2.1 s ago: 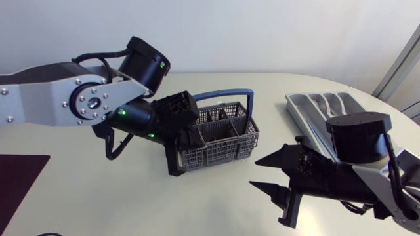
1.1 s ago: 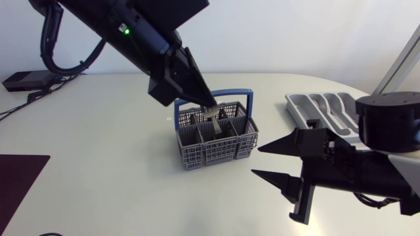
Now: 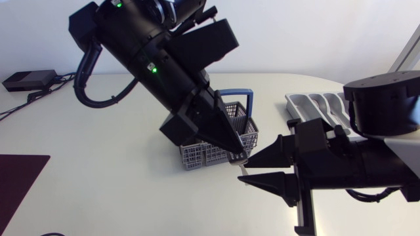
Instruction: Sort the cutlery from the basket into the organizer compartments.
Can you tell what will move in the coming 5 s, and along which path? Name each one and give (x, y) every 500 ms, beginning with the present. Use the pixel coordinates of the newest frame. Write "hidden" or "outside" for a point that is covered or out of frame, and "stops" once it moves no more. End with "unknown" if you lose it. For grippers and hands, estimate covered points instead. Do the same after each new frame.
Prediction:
metal fork: (240, 162) (242, 166) (271, 147) (317, 114) (340, 98) (346, 99) (346, 108) (346, 113) stops
robot's left gripper: (235, 148) (232, 148) (214, 66) (192, 84) (181, 90) (181, 93) (180, 95) (180, 94) (173, 91) (155, 110) (159, 130)
robot's right gripper: (246, 172) (243, 173) (278, 149) (322, 112) (342, 98) (347, 99) (347, 102) (341, 109) (345, 105) (319, 103) (273, 118)

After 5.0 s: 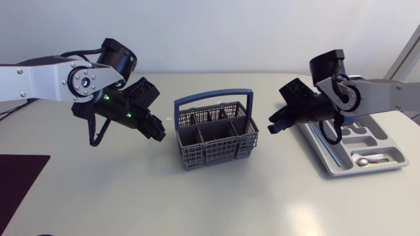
gray cutlery basket with blue handle: (216, 133) (214, 133) (211, 132) (209, 132) (205, 130) stops
robot's left gripper: (159, 130) (171, 133) (169, 125) (166, 129) (163, 132) (164, 135) (153, 129) (162, 141) (152, 130) (128, 117) (89, 108)
robot's right gripper: (273, 118) (258, 131) (253, 139) (253, 139) (250, 136) (248, 134) (249, 131) (248, 131) (256, 125) (295, 110) (330, 109)

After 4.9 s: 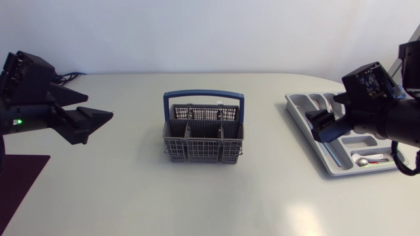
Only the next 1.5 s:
robot's left gripper: (96, 108) (62, 107) (60, 118) (65, 141)
robot's right gripper: (323, 108) (360, 115) (364, 133) (355, 148)

